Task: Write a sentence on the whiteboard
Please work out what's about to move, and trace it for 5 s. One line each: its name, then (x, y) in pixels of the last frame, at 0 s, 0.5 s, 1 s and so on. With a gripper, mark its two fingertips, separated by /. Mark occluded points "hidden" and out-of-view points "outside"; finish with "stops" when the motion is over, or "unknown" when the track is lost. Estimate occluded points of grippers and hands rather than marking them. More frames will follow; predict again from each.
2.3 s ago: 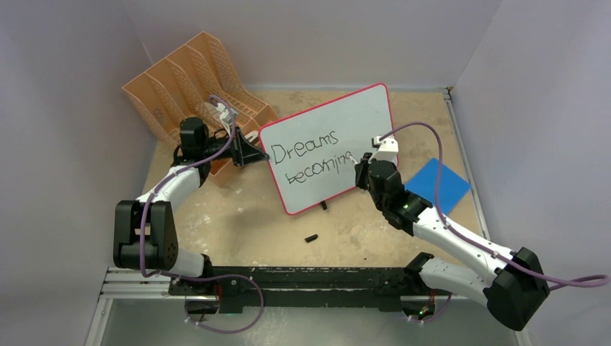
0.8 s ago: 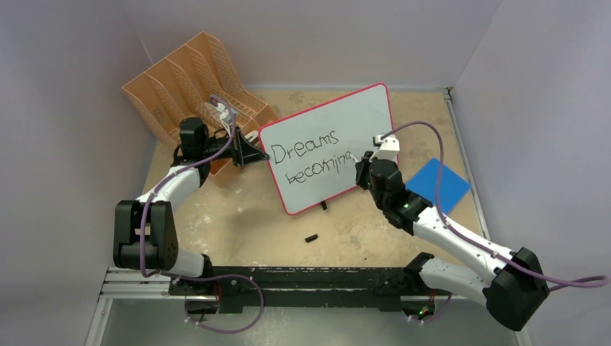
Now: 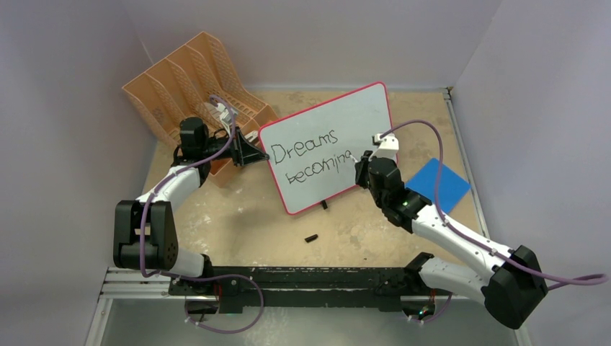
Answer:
white marker: (359, 163) (359, 167) (358, 170) (358, 174) (359, 170) (362, 168) (358, 172) (334, 193) (322, 206) (317, 208) (314, 207)
robot's right gripper: (358, 163)/(360, 163) (358, 168)/(360, 169) (358, 171)/(360, 171) (355, 172)/(357, 172) (358, 165)/(360, 165) (361, 166)/(363, 166) (358, 169)/(360, 169) (331, 190)/(333, 190) (319, 205)/(321, 204) (313, 205)/(315, 204) (311, 206)/(313, 205)

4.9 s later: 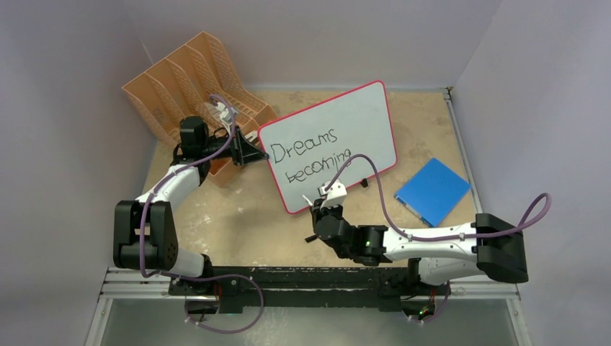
robot's right gripper: (311, 206)/(313, 205) (310, 204)/(313, 203) (309, 206)/(312, 205) (309, 205)/(311, 204) (306, 204)/(308, 203) (303, 207)/(306, 206) (307, 213)/(309, 212) (312, 209)/(314, 208) (316, 195)/(318, 195) stops

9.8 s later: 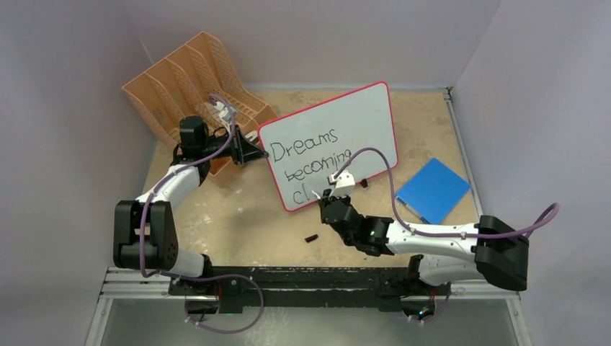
white marker: (323, 201) (326, 199) (326, 198) (325, 196) (322, 196) (321, 200) (323, 203) (325, 204) (328, 203) (332, 195) (335, 194)
robot's right gripper: (320, 199)/(323, 198) (325, 197)/(327, 197) (326, 196)/(329, 196) (325, 193)/(328, 193) (320, 194)/(322, 193) (319, 198)/(321, 197) (321, 201)/(323, 201) (325, 203)/(327, 203) (327, 200)/(330, 200) (331, 193)/(333, 193) (334, 192)/(336, 192)

